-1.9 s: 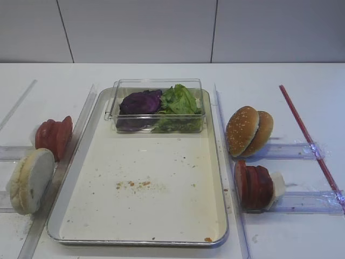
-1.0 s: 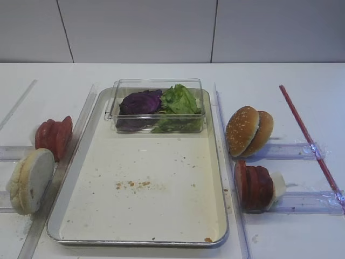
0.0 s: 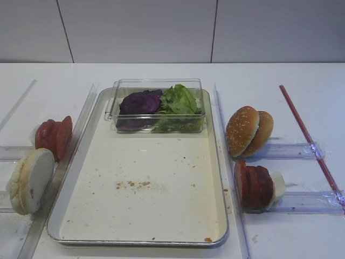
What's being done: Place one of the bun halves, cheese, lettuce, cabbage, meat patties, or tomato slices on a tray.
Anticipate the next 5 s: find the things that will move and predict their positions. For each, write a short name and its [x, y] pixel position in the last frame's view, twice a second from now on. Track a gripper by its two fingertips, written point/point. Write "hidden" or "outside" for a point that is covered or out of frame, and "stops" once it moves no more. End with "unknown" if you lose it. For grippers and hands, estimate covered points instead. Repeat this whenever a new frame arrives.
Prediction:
robot's left gripper: outside outside outside [11, 117]/[36, 119] [16, 134]/[44, 135] [28, 149]/[55, 149] [30, 153]/[58, 152] [36, 157]/[61, 157] [38, 157]/[58, 157] [33, 166]/[52, 166] [32, 165]/[48, 165]

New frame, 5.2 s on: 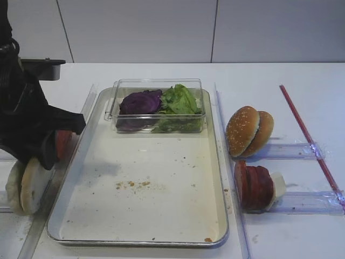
pale bun half with brown specks: [37, 182] [36, 178] [39, 167] [39, 161] [49, 162] [77, 157] [110, 150] [137, 146] [141, 154] [147, 166] [148, 171]
robot's left gripper: [34, 164]/[46, 164] [36, 158]/[41, 158] [37, 150]/[41, 150] [37, 142]/[40, 142] [48, 144]/[51, 143] [78, 116]/[81, 116] [114, 124]/[116, 123] [132, 132]/[134, 131] [135, 144]/[136, 143] [138, 149]/[140, 147] [142, 158]/[144, 156]

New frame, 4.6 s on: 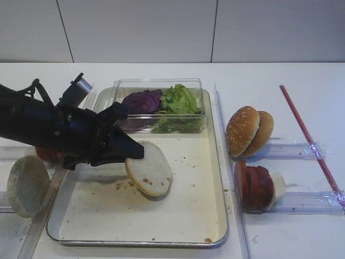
pale bun half with brown specks: [149, 168] [148, 171] [147, 174] [146, 175] [144, 179] stops
robot's left gripper: [141, 154]/[142, 152] [142, 159]/[144, 158] [133, 160]/[147, 152] [134, 154]/[150, 145] [126, 153]/[144, 147] [108, 137]/[126, 133] [63, 112]/[85, 113] [2, 89]/[29, 91] outside outside outside

